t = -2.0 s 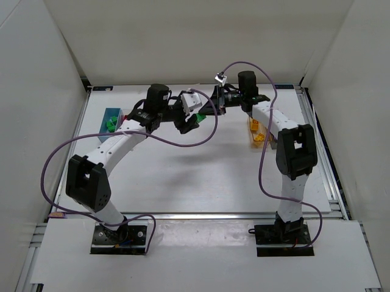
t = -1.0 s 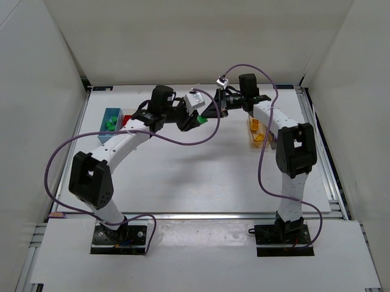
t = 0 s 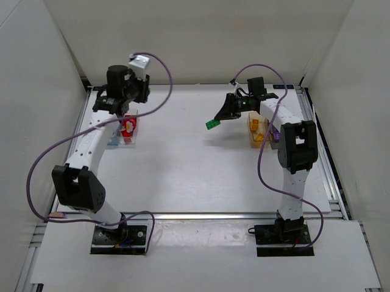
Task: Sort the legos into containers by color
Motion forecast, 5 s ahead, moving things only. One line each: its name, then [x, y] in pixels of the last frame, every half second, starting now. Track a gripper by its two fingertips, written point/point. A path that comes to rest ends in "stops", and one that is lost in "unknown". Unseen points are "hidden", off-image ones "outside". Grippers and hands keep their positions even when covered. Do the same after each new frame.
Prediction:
small green lego brick: [148, 91] [114, 123] [105, 129] [110, 131] [110, 132] [110, 132] hidden hidden hidden hidden hidden
flat green lego plate: [213, 124] [205, 109] [198, 102] [194, 104] [185, 108] [178, 113] [177, 109] [176, 106] [177, 112] [177, 124] [150, 125]
robot's left gripper: [140, 89]/[148, 92] [107, 121]/[115, 119] [101, 128]/[108, 125] [116, 123]/[128, 118] [155, 99]/[154, 93] [169, 101]/[167, 97] [175, 105]/[174, 102] [176, 106]/[175, 103] [178, 110]/[177, 109] [180, 121]/[181, 120] [151, 120]/[153, 120]
robot's right gripper: [215, 118]/[216, 119] [208, 103]/[209, 103] [200, 96]/[200, 95] [197, 98]/[198, 98] [186, 103]/[187, 103] [180, 106]/[180, 106] [179, 103]/[179, 103] [177, 100]/[177, 100] [177, 102]/[178, 102] [181, 100]/[186, 99] [205, 96]/[217, 93]

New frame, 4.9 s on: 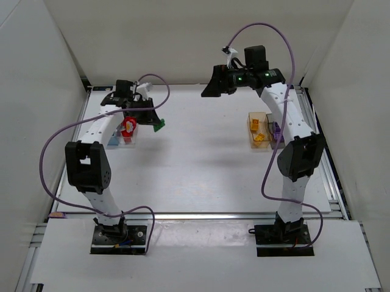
flat green lego plate: [158, 125] [109, 124] [104, 127] [109, 127] [110, 127] hidden [110, 127] stops
robot's left gripper: [158, 123]/[160, 123] [109, 118]/[112, 118] [103, 125]/[105, 125] [98, 128]/[113, 124] [99, 124]/[117, 118] [97, 135]/[116, 128] [70, 168]/[95, 166] [58, 211]/[83, 206] [56, 217]/[76, 211] [50, 223]/[68, 213] [50, 215]/[71, 205]
robot's right gripper: [201, 95]/[212, 92] [211, 105]/[223, 100] [211, 107]/[224, 101] [211, 108]/[224, 101] [206, 125]/[215, 113] [198, 127]/[204, 111] [193, 128]/[198, 111] [193, 127]/[197, 111] [198, 126]/[201, 110] [209, 120]/[214, 104] [210, 121]/[215, 107]

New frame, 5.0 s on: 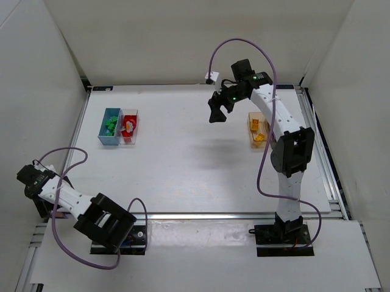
robot's left gripper: [50, 215]/[71, 205] [49, 212]/[71, 209] [44, 210]/[66, 213] [47, 214]/[69, 217] [44, 216]/[66, 217] [48, 218]/[66, 218] [50, 217]/[66, 217] [40, 202]/[59, 202] [77, 157]/[92, 156] [149, 123]/[160, 126] [190, 121]/[199, 128]
robot's right gripper: [210, 121]/[215, 107] [213, 119]/[218, 106] [213, 119]/[218, 106] [213, 118]/[218, 106] [212, 116]/[218, 104] [212, 117]/[218, 104] [211, 117]/[216, 105] [209, 118]/[215, 105] [211, 120]/[217, 109] [240, 107]/[252, 101] [252, 110]/[267, 103]

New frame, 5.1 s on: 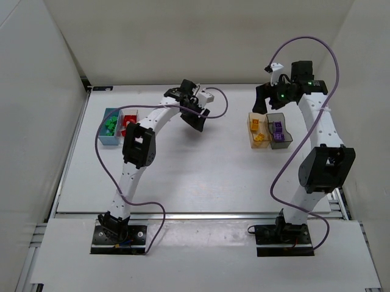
purple lego with orange pattern: hidden hidden [205, 130] [205, 130] [205, 130] [205, 130] [207, 129] [220, 119] [274, 107] [276, 123] [278, 126]
robot's left gripper: [193, 124]/[201, 130] [199, 127]/[208, 136] [192, 116]/[205, 123] [140, 79]/[160, 82] [125, 102]/[145, 104] [117, 101]/[138, 103] [117, 106]/[138, 108] [136, 108]/[155, 110] [153, 104]/[170, 106] [151, 104]/[168, 107] [149, 107]/[166, 110]
robot's right gripper: [253, 110]/[269, 103] [256, 112]/[272, 104] [255, 111]/[271, 103] [214, 116]/[229, 109] [201, 123]/[218, 120] [200, 131]/[214, 128] [204, 132]/[208, 131] [217, 116]/[221, 114] [273, 110]/[276, 108] [274, 126]/[277, 126] [278, 128]/[284, 127]

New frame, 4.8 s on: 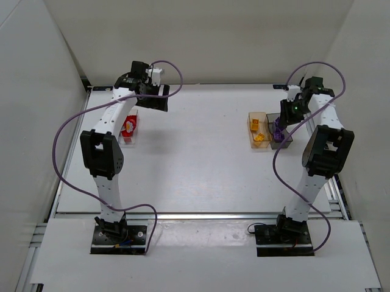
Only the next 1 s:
robot's left gripper: [149, 107]/[167, 110] [148, 107]/[165, 110] [135, 109]/[152, 110]
robot's right gripper: [279, 126]/[283, 125] [275, 130]/[287, 128] [259, 98]/[272, 94]

